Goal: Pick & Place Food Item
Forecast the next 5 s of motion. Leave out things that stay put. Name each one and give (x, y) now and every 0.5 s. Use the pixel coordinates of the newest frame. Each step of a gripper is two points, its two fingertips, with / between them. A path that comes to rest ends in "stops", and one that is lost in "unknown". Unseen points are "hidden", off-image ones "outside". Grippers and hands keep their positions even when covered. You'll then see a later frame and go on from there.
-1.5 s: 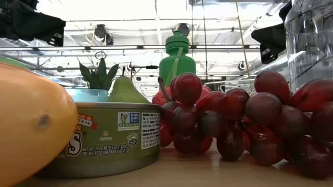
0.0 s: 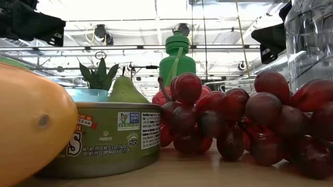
robot's left gripper: (64, 22)/(60, 20) (64, 22)/(60, 20) (64, 22)/(60, 20) (64, 22)/(60, 20) (64, 22)/(60, 20) (64, 22)/(60, 20) (65, 1)/outside (68, 4)/(65, 1) (80, 18)/(79, 16) stops
robot's right gripper: (254, 42)/(254, 42) (254, 42)/(254, 42) (254, 42)/(254, 42) (254, 42)/(254, 42) (254, 42)/(254, 42) (254, 42)/(254, 42) (254, 36)/(254, 36) outside outside outside outside

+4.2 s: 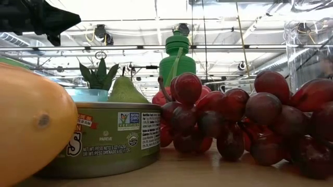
clear plastic bottle: (322, 55) (322, 55) (322, 55) (322, 55) (322, 55) (322, 55) (321, 54) (317, 44) (312, 28) (294, 11) (263, 3)

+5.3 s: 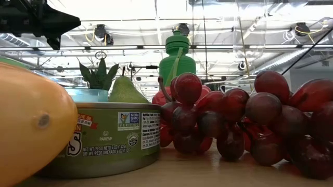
clear plastic bottle: (251, 6) (237, 43) (235, 62) (234, 73) (233, 77) stops
robot's right gripper: outside outside (223, 23)/(226, 24) (225, 35)/(228, 37) (221, 41)/(226, 43) (220, 35)/(228, 39) (226, 19)/(234, 24) outside outside outside outside/(253, 1)

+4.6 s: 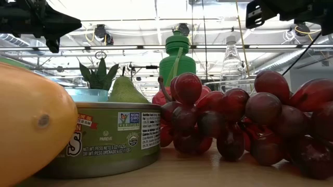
robot's left gripper: (81, 23)/(80, 20) (81, 27)/(80, 24) (81, 31)/(80, 28) (85, 37)/(84, 34) (90, 36)/(89, 33) (91, 37)/(90, 34) (91, 35)/(90, 32) (98, 40)/(96, 37) (119, 30)/(117, 26) (138, 48)/(130, 43) (134, 63)/(127, 58)
robot's right gripper: outside (254, 7)/(252, 8) (261, 21)/(258, 22) (261, 20)/(258, 21) (267, 23)/(265, 24) (250, 10)/(249, 11) (277, 11)/(275, 13) (279, 7)/(277, 8) (279, 10)/(277, 11) (279, 14)/(277, 15) (279, 14)/(277, 15)

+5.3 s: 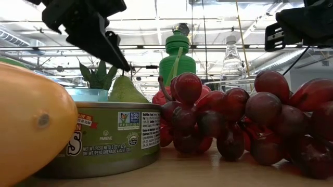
robot's left gripper: (131, 69)/(123, 66) (132, 75)/(124, 72) (133, 74)/(128, 71) (130, 73)/(128, 72) (130, 70)/(129, 69) (138, 64)/(132, 60) (143, 82)/(136, 80) (144, 80)/(137, 76) (141, 69)/(134, 64) (144, 73)/(137, 69) (139, 72)/(137, 71)

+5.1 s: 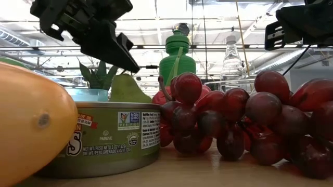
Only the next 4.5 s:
green pear: (130, 100) (131, 101) (131, 101) (134, 101) (139, 102) (141, 90) (127, 52) (101, 12) (87, 9) (81, 27)
robot's left gripper: (140, 68)/(138, 67) (131, 24)/(130, 21) (136, 75)/(127, 70) (138, 99)/(129, 95) (144, 106)/(135, 104) (147, 99)/(137, 99) (129, 53)/(118, 44) (97, 6)/outside (85, 6)/outside (81, 31)/(76, 22)

